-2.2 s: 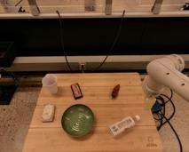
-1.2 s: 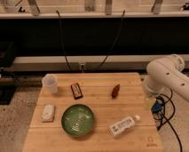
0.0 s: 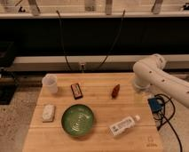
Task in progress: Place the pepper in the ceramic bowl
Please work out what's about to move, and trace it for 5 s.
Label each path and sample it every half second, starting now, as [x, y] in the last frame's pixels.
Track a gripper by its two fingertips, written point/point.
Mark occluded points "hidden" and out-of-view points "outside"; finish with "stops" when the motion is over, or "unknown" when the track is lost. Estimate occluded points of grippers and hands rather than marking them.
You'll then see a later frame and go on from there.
robot's right gripper: [136, 104]/[131, 85] [132, 103]/[126, 85] [129, 103]/[123, 86] [127, 103]/[121, 87] [126, 104]/[120, 89] [125, 105]/[118, 90] [125, 105]/[118, 90] [124, 105]/[118, 90] [124, 105]/[117, 90] [123, 104]/[117, 90] [122, 104]/[116, 90]

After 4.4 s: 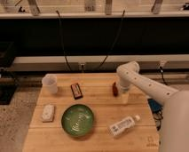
dark red pepper: [115, 90] [114, 90] [113, 90] [112, 90] [112, 90] stops
robot's right gripper: [124, 104]/[117, 90] [122, 104]/[116, 90] [121, 104]/[115, 91] [121, 104]/[115, 90] [119, 102]/[115, 92] [118, 99]/[116, 94] [118, 100]/[116, 95] [121, 103]/[115, 91] [121, 100]/[113, 86] [120, 97]/[111, 84] [117, 96]/[105, 85]

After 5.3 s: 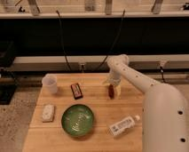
dark red pepper: [111, 91] [110, 92] [109, 92] [108, 94] [104, 95] [100, 97] [95, 101] [92, 104] [88, 107] [86, 110] [84, 111]
robot's right gripper: [117, 97]/[104, 86] [114, 95]/[108, 91] [111, 93]/[110, 93] [110, 94]/[109, 93] [106, 95]/[105, 94] [102, 96]/[101, 96] [97, 100]/[96, 99] [94, 104]/[93, 103] [91, 106]/[90, 106] [87, 108]/[86, 107] [86, 109]/[85, 108]

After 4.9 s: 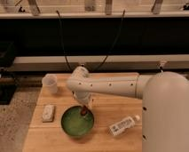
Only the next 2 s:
dark red pepper: [84, 111] [83, 112] [82, 113] [81, 118] [79, 123]
robot's right gripper: [86, 108]/[85, 108] [85, 109]/[84, 109] [84, 110]/[83, 110] [83, 115]/[81, 114] [82, 120]/[80, 120]

